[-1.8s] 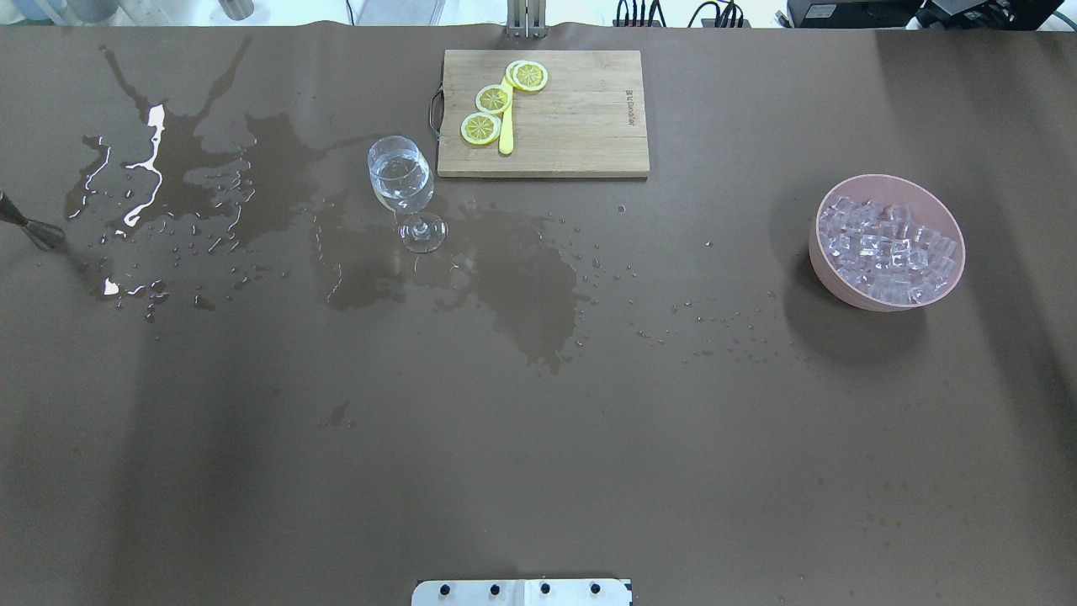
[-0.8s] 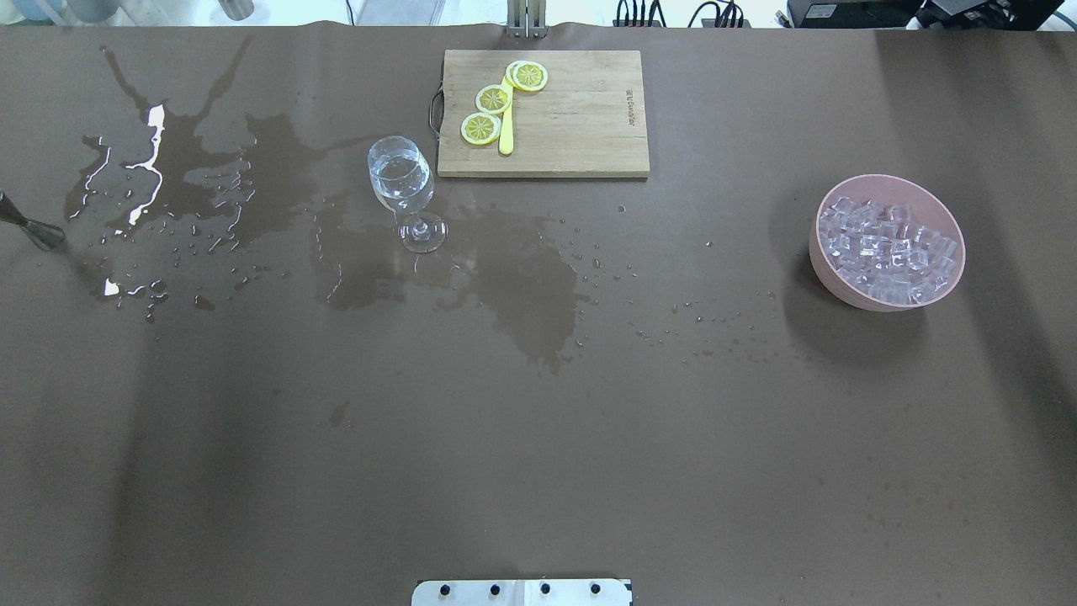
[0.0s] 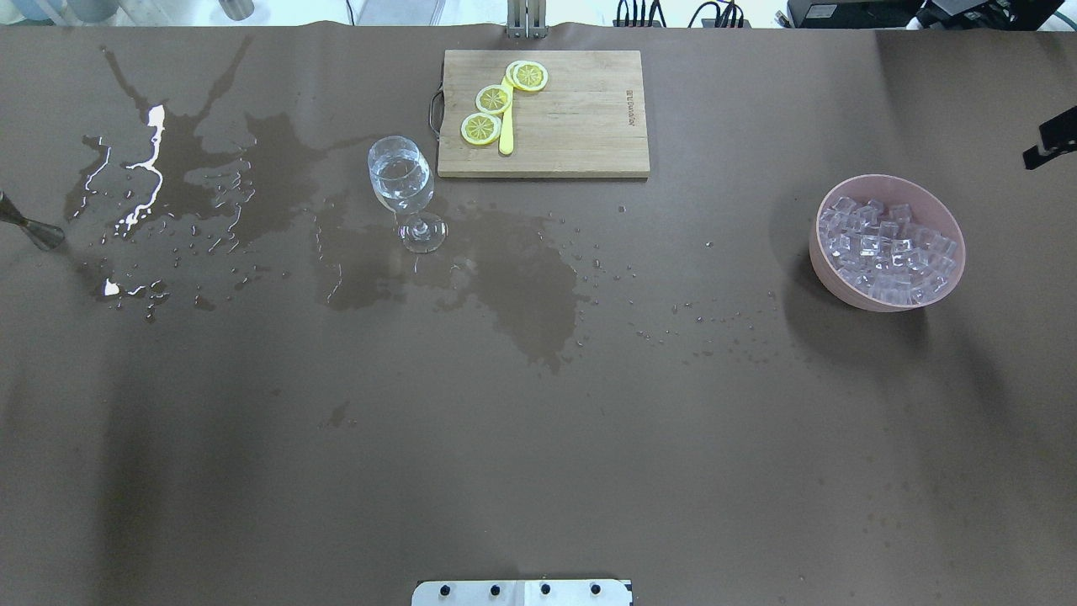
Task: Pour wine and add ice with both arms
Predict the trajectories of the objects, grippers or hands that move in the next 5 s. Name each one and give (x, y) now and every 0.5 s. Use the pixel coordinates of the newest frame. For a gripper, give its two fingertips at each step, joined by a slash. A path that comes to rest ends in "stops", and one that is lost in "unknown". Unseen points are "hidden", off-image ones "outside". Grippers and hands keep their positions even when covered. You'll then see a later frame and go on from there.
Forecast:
robot's left gripper: outside outside outside outside outside outside outside/(9, 236) outside/(32, 232) outside/(32, 228) outside/(39, 224) outside/(54, 220)
robot's right gripper: (1035, 163)/outside (890, 174)/(955, 175) (871, 192)/(903, 192) (856, 207)/(890, 207) (854, 221)/(891, 222) (855, 247)/(891, 250) (839, 260)/(875, 263) (843, 261)/(879, 263) (854, 253)/(885, 255) stops

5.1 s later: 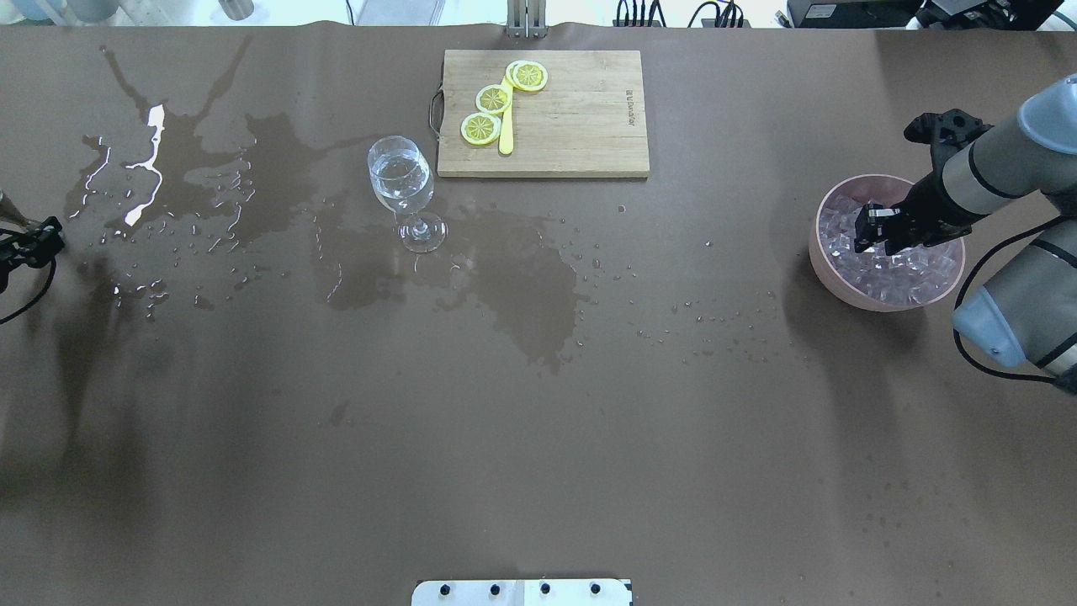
steel jigger: (25, 222) (25, 222) (25, 222) (25, 222) (25, 222) (25, 222) (25, 222) (25, 214) (20, 197) (29, 168) (41, 130)
clear ice cube: (868, 246) (869, 246) (875, 242) (896, 204) (914, 174) (926, 159) (926, 157) (926, 157) (926, 157) (917, 141) (909, 127)
robot's left gripper: outside/(55, 221) (8, 230)/(58, 226) (13, 231)/(59, 227) (9, 229)/(56, 226) (13, 224)/(52, 222) (15, 219)/(49, 216) (11, 214)/(44, 212) (27, 205)/(41, 204) (24, 192)/(38, 190) (39, 169)/(53, 168) (60, 140)/(75, 139)
robot's right gripper: (858, 250)/(884, 252) (856, 249)/(886, 251) (864, 244)/(880, 246) (884, 206)/(900, 209) (904, 168)/(922, 171) (915, 158)/(934, 161) (913, 156)/(932, 159) (913, 155)/(932, 158) (914, 154)/(933, 157) (909, 147)/(928, 150) (895, 124)/(914, 127)

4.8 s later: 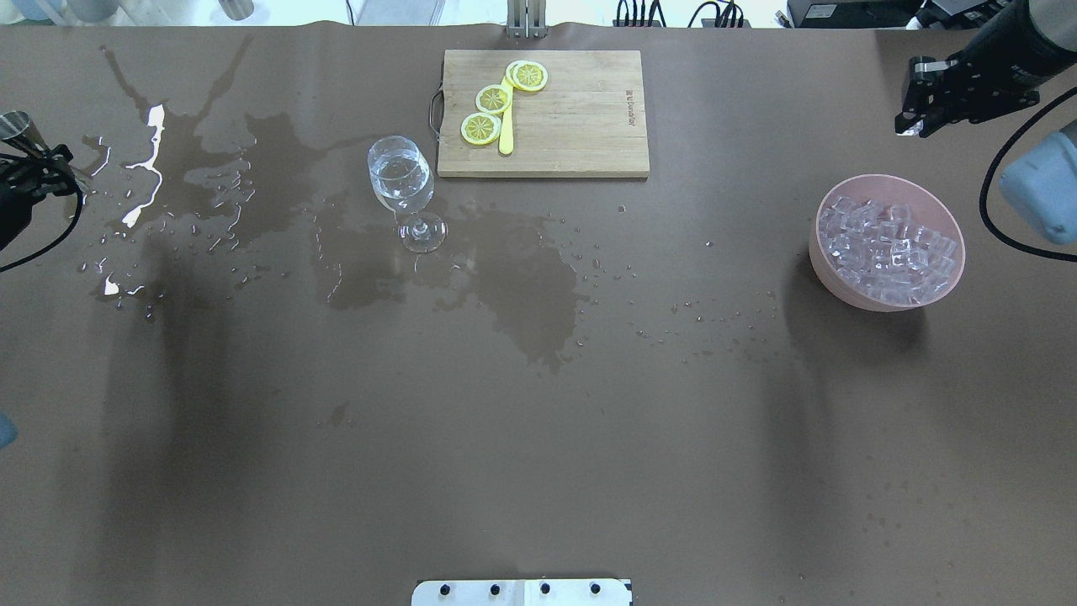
steel jigger: (35, 148) (54, 92) (117, 68) (210, 64) (258, 75) (282, 95) (297, 117) (309, 120) (320, 121) (325, 114) (319, 112)
clear ice cube: (910, 130) (907, 120) (909, 113) (915, 109) (918, 107) (920, 106) (924, 104) (936, 102) (948, 97) (962, 84) (968, 76)
robot's left gripper: (52, 151)/(66, 150) (77, 100)/(94, 100) (86, 52)/(104, 51) (207, 58)/(224, 59) (274, 93)/(291, 97) (273, 102)/(290, 107) (295, 128)/(311, 135) (304, 123)/(321, 132) (310, 124)/(325, 134) (318, 114)/(333, 126) (309, 108)/(323, 120)
robot's right gripper: (899, 131)/(919, 134) (891, 119)/(910, 122) (897, 111)/(917, 114) (903, 107)/(923, 110) (906, 106)/(926, 109) (906, 107)/(926, 110) (911, 103)/(931, 106) (927, 100)/(947, 103) (935, 99)/(955, 102) (952, 83)/(973, 87) (956, 77)/(977, 81)

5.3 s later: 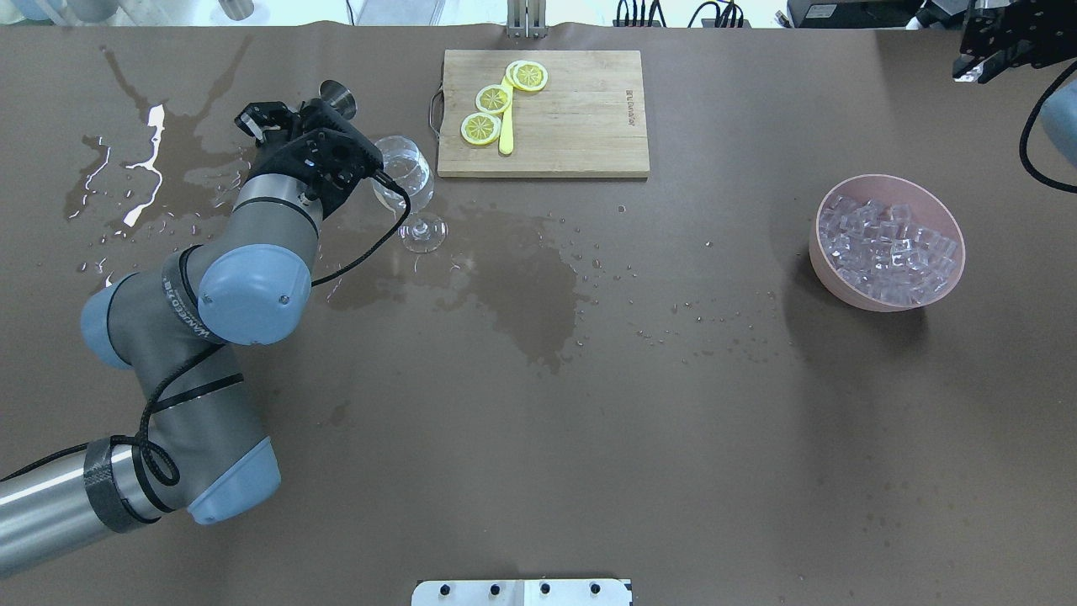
steel jigger: (315, 111) (320, 112) (328, 106) (333, 98) (329, 98) (323, 108) (315, 117) (327, 132) (335, 138) (332, 138) (328, 133)
clear ice cube: (968, 74) (966, 67) (969, 62) (971, 62) (975, 61) (981, 59) stops
robot's left gripper: (303, 109)/(317, 121) (308, 111)/(321, 123) (316, 104)/(329, 116) (319, 94)/(330, 107) (314, 92)/(325, 105) (308, 101)/(319, 114) (301, 106)/(311, 119) (316, 118)/(325, 131) (322, 123)/(331, 136) (321, 122)/(329, 135) (316, 116)/(323, 130)
robot's right gripper: (956, 74)/(977, 78) (955, 65)/(975, 69) (958, 61)/(978, 65) (959, 60)/(980, 64) (963, 60)/(984, 65) (969, 57)/(989, 61) stops

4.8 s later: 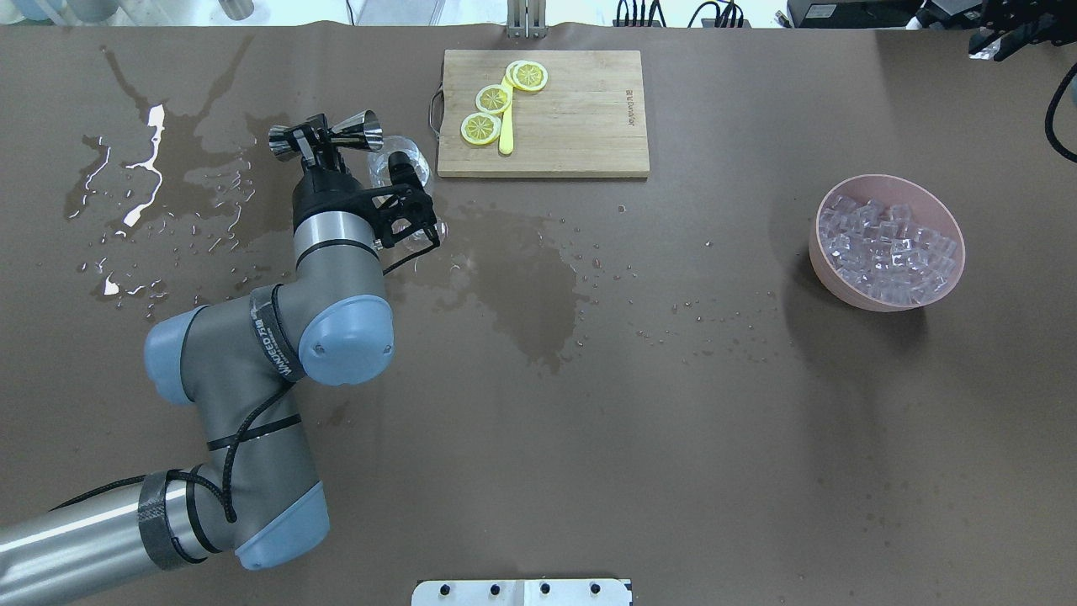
steel jigger: (328, 135) (327, 129) (331, 124) (342, 118) (314, 111) (240, 92) (133, 72) (56, 66) hidden hidden hidden
clear ice cube: (984, 52) (985, 52) (986, 51) (986, 49) (964, 47) (861, 59) (738, 84) (650, 103) (555, 114) (457, 125) hidden
robot's left gripper: (317, 119)/(325, 132) (316, 111)/(323, 125) (317, 108)/(324, 122) (333, 104)/(344, 117) (288, 101)/(302, 114) (216, 86)/(232, 97) (142, 80)/(158, 88) (17, 92)/(34, 97) outside outside outside
robot's right gripper: (972, 49)/(992, 55) (972, 49)/(992, 54) (973, 47)/(993, 53) (973, 47)/(994, 53) (947, 45)/(967, 51) (833, 56)/(853, 63) (725, 87)/(744, 95) (646, 103)/(665, 111) (550, 104)/(569, 112) (459, 124)/(479, 133) (410, 135)/(429, 143)

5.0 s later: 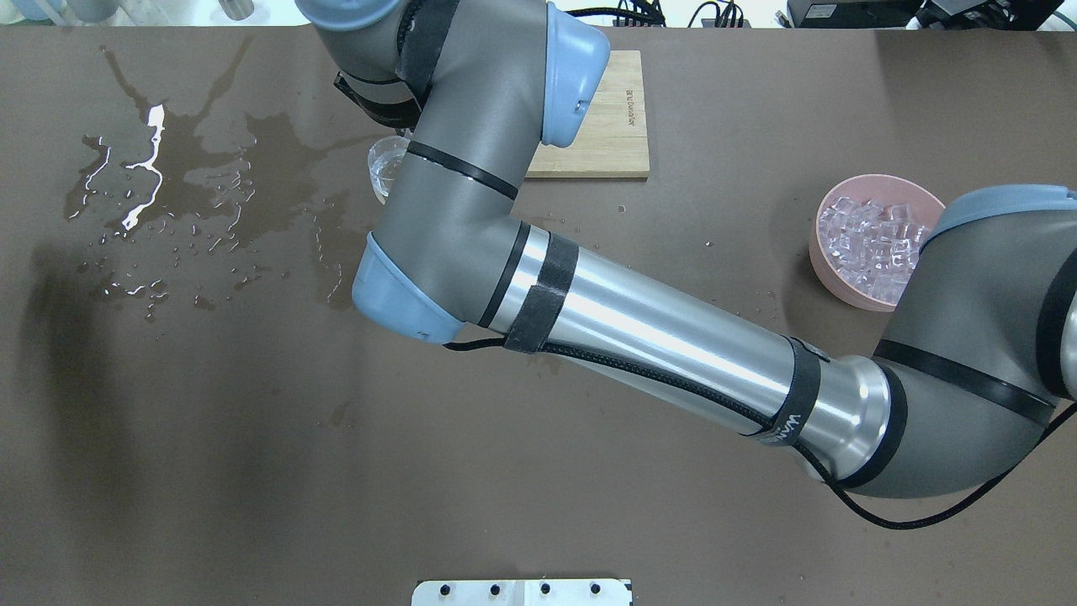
steel jigger: hidden hidden hidden hidden (7, 212) (15, 209) (26, 212) (30, 215) stops
robot's left gripper: outside outside outside outside/(5, 192) (3, 195)/(17, 196) (18, 200)/(32, 201) (28, 206)/(42, 207) (32, 209)/(46, 210) stops
robot's right gripper: (410, 134)/(430, 143) (402, 138)/(421, 146) (391, 136)/(410, 144) (376, 149)/(394, 156) (371, 151)/(390, 158) (353, 132)/(408, 156) (398, 61)/(469, 91) (583, 13)/(653, 34) outside/(821, 1) outside (1004, 0)/(1071, 6)

